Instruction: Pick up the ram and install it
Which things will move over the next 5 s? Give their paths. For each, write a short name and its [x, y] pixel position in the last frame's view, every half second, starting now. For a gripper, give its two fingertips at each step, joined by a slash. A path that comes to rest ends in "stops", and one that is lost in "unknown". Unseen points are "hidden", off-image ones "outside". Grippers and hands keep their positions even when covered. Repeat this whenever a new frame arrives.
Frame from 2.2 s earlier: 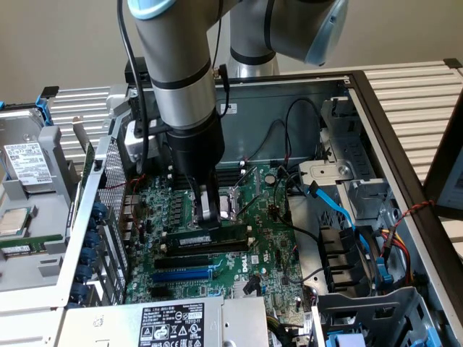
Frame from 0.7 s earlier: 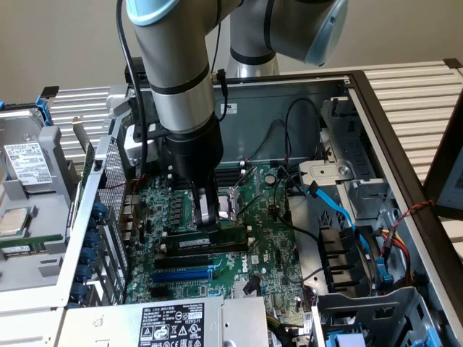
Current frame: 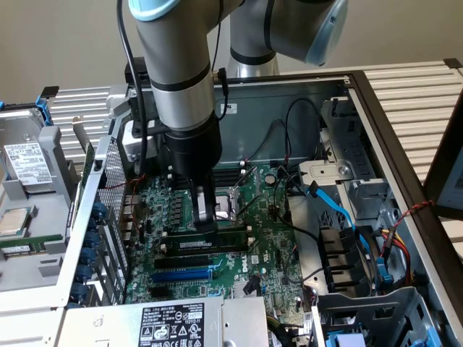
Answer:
black robot gripper: [211, 239]/[210, 228] [210, 233]/[209, 223] [209, 229]/[209, 221] [208, 227]/[208, 221] [204, 226]/[203, 222] [203, 225]/[203, 222] [206, 224]/[206, 221] [208, 225]/[208, 222] [207, 228]/[207, 225] [207, 231]/[207, 228] [207, 234]/[207, 231]

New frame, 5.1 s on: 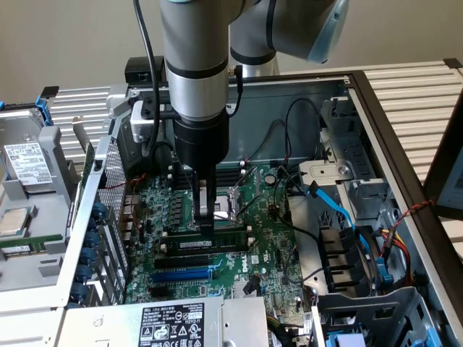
black robot gripper: [207, 235]/[207, 232] [207, 236]/[207, 233] [207, 236]/[207, 233] [207, 236]/[207, 233] [207, 237]/[207, 234] [207, 237]/[207, 234] [207, 238]/[207, 235] [207, 238]/[207, 235] [205, 233]/[205, 231] [205, 227]/[205, 224] [206, 225]/[205, 222]

